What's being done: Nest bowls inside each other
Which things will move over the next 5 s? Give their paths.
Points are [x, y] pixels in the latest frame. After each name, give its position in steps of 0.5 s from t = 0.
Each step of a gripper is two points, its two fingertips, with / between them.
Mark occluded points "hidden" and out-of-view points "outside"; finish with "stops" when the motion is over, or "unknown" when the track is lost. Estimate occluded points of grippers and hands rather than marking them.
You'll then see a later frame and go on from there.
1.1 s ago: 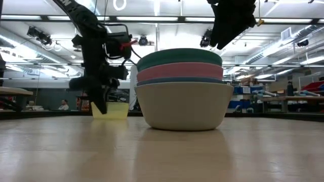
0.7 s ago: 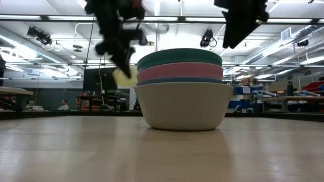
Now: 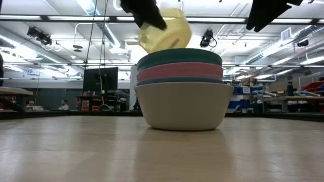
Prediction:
translucent yellow bowl: [165, 32] [180, 64] [178, 67] hidden hidden hidden hidden hidden hidden hidden hidden
green bowl: [180, 75] [181, 75] [174, 77] [174, 76] [175, 75] [176, 74] [180, 80] [185, 86] stops
pink bowl: [180, 87] [181, 88] [174, 89] [175, 88] [176, 88] [177, 87] [181, 91] [185, 94] stops
robot's left gripper: [164, 27]/[164, 27] [175, 65]/[175, 65] [178, 68]/[177, 64] [184, 56]/[184, 44] [178, 38]/[177, 22] [135, 17]/outside [169, 59]/[162, 36] [174, 77]/[173, 68] [180, 35]/[179, 17] outside outside
robot's right gripper: [248, 29]/[255, 31] [248, 30]/[255, 31] [248, 30]/[255, 32] [248, 30]/[256, 32] [250, 35]/[258, 38] [261, 61]/[269, 64] [261, 61]/[268, 64] [261, 61]/[268, 64] [254, 58]/[260, 61] outside outside

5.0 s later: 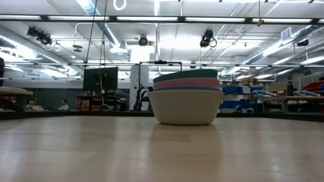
robot's left gripper: outside outside outside [94, 6]/outside [93, 28]/[85, 18] [95, 42]/[89, 36] stops
robot's right gripper: outside outside outside outside [252, 18]/[244, 26] [246, 40]/[241, 44] [244, 41]/[240, 46] [246, 33]/[241, 39] stops

